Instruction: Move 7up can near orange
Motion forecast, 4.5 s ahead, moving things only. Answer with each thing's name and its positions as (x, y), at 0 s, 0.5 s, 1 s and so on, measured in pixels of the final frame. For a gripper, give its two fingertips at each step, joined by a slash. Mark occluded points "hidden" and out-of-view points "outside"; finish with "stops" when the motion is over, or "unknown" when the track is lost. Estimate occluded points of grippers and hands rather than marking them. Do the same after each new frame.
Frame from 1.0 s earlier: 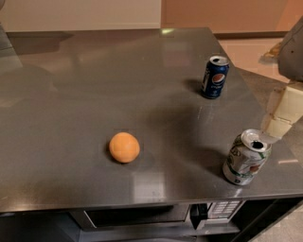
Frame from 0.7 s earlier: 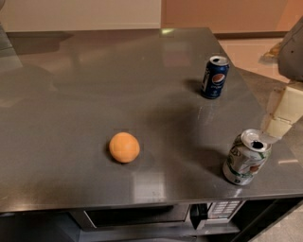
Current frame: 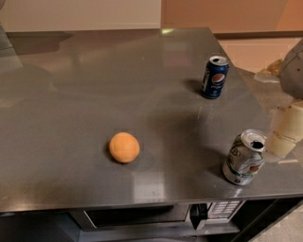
silver 7up can: (247, 157) (247, 157) (247, 157) (246, 156) (243, 152) (221, 144) (195, 141) (175, 139) (165, 139) (162, 139)
robot gripper: (255, 77)/(267, 159) (249, 94)/(267, 177) (244, 106)/(265, 188) (241, 119)/(255, 179) (240, 126)/(244, 163) (218, 117)/(221, 154) (190, 115)/(193, 149) (169, 114)/(172, 147) (159, 114)/(161, 146) (156, 115)/(158, 147)

